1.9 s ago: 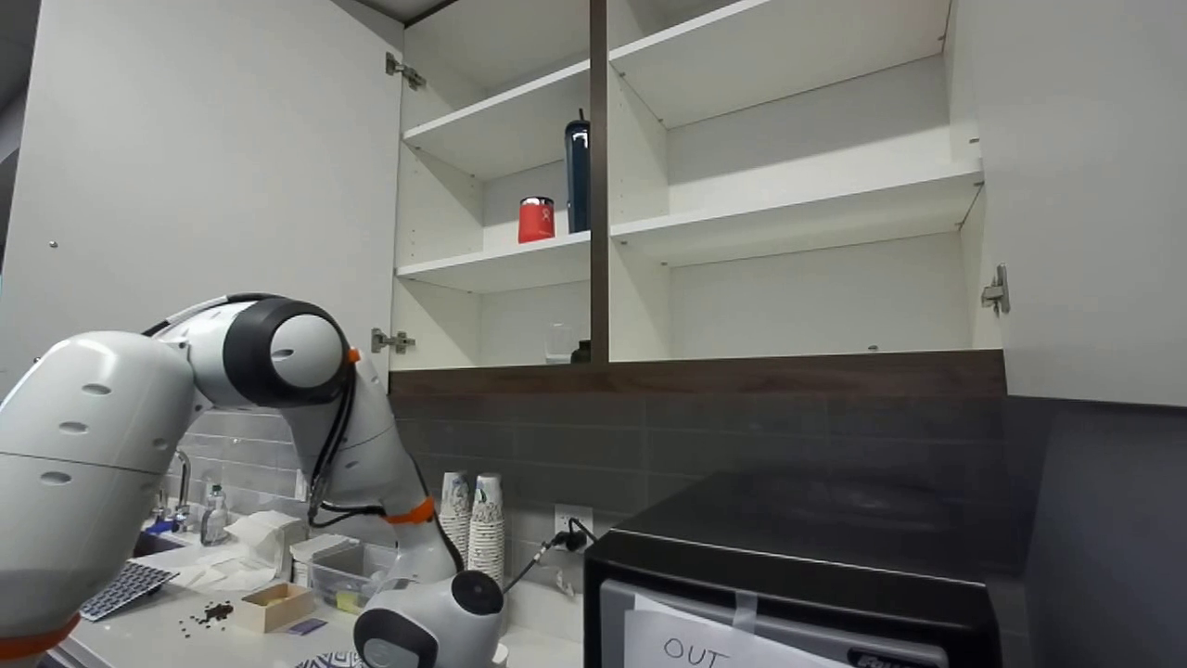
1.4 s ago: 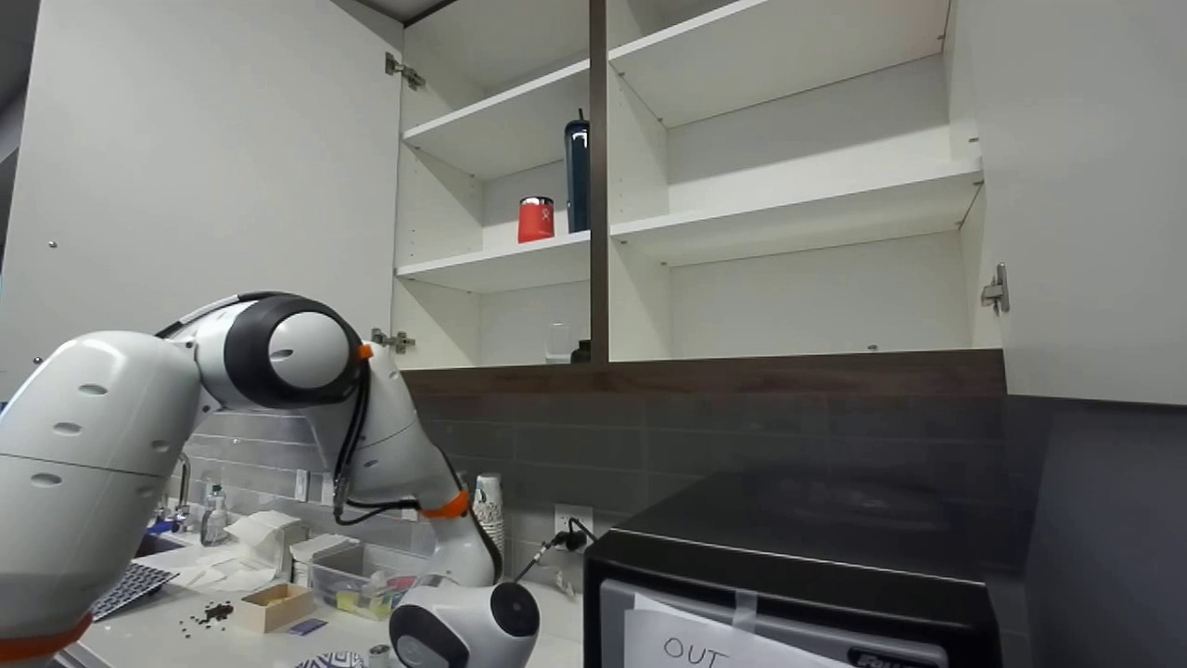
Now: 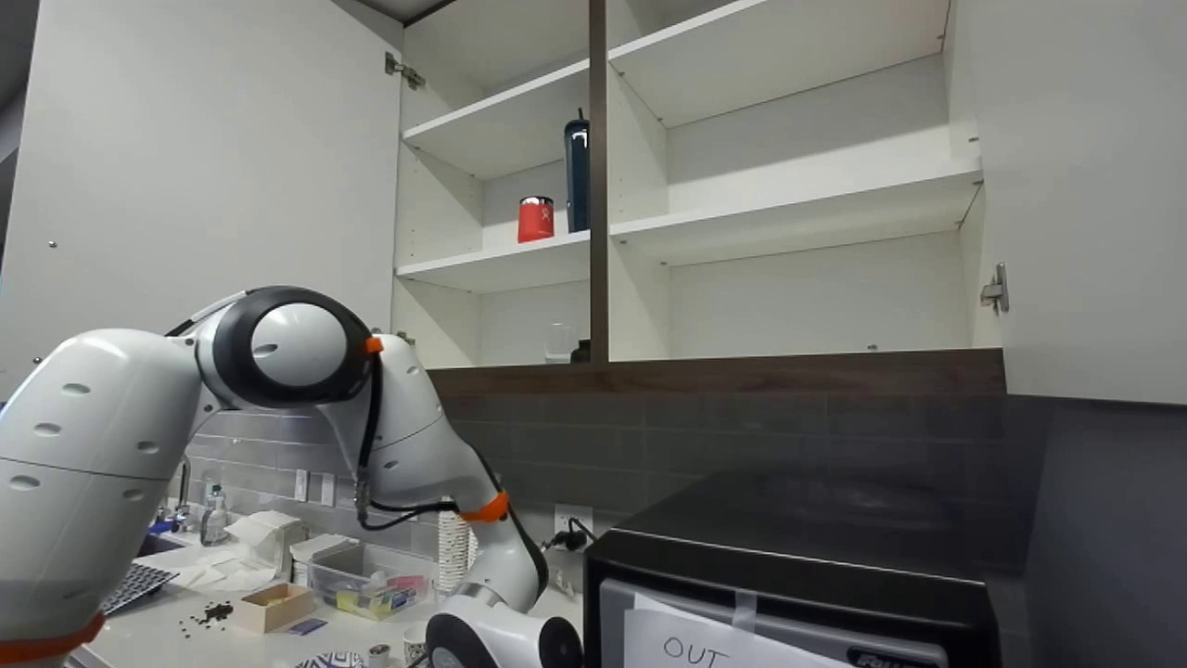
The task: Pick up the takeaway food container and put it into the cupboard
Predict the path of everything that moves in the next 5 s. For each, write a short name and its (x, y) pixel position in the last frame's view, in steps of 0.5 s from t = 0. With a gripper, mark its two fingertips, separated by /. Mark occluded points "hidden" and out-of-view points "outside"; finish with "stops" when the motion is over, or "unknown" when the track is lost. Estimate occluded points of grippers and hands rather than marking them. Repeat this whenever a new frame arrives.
beige clamshell takeaway container: hidden hidden hidden (373, 652) (399, 557) (399, 465) (404, 423) (408, 383) (412, 375) (412, 374) (423, 362)
gripper: outside outside outside outside (454, 555)/(447, 550) (449, 467)/(442, 463) (451, 464)/(444, 461) (452, 378)/(445, 376) (454, 372)/(448, 369) (455, 372)/(448, 369) (461, 355)/(455, 352)

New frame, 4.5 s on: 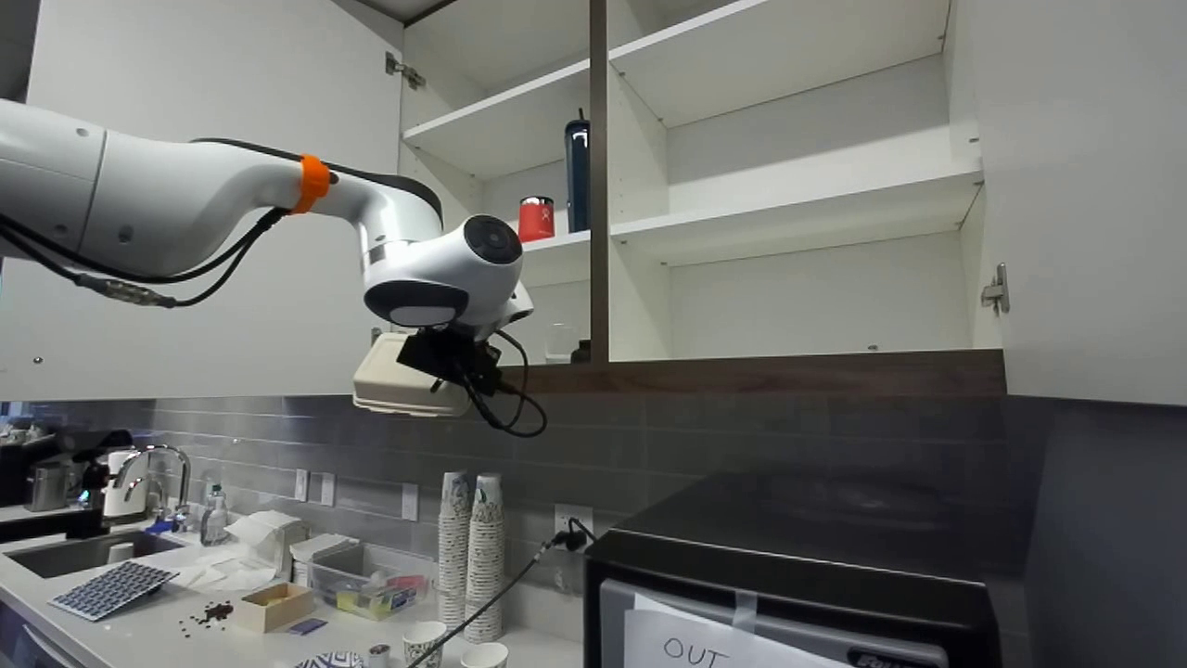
beige clamshell takeaway container: (412, 375) (422, 363) (440, 348) (454, 341) (456, 341) (458, 341) (458, 338) (462, 338) (470, 343) stops
gripper: (455, 372)/(448, 369) (461, 357)/(455, 354) (458, 340)/(453, 337) (462, 331)/(458, 328) (463, 331)/(459, 327) (462, 331)/(458, 328) (458, 324)/(455, 321) (461, 325)/(460, 321) (472, 328)/(470, 325) (481, 333)/(475, 321) (488, 324)/(475, 302)

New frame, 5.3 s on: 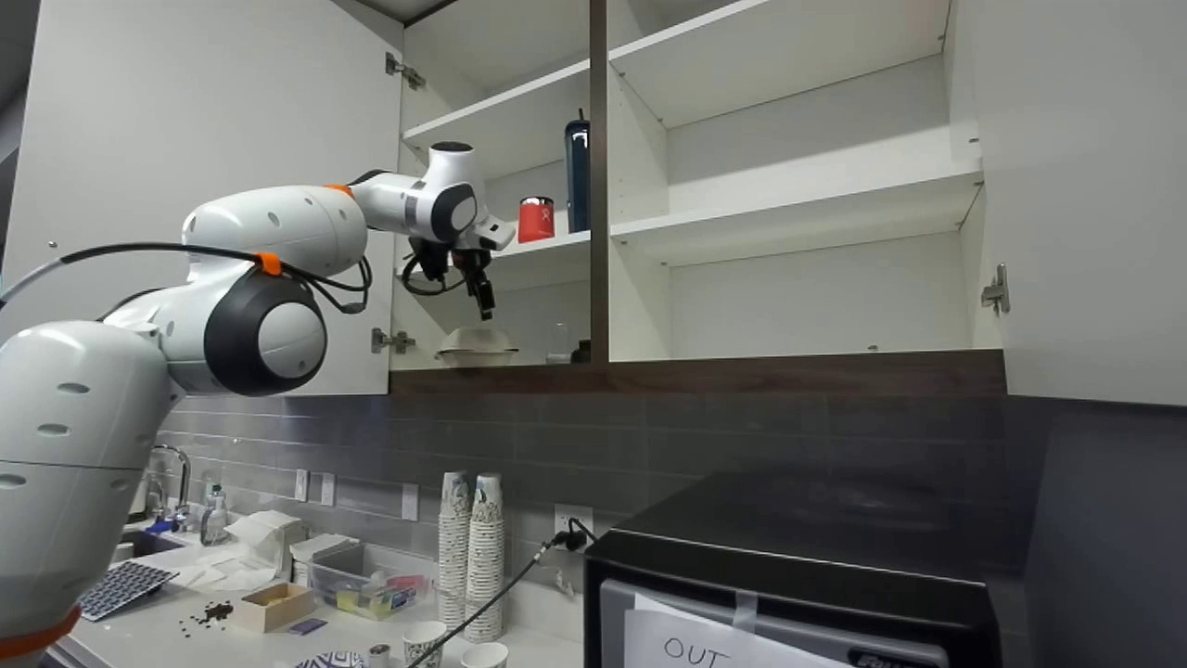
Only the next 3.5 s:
gripper: (488, 319)/(475, 297) (492, 310)/(473, 292) (484, 309)/(456, 297) (456, 328)/(421, 315) (447, 359)/(406, 344) (439, 380)/(391, 365) (450, 371)/(401, 360) (441, 370)/(389, 361)

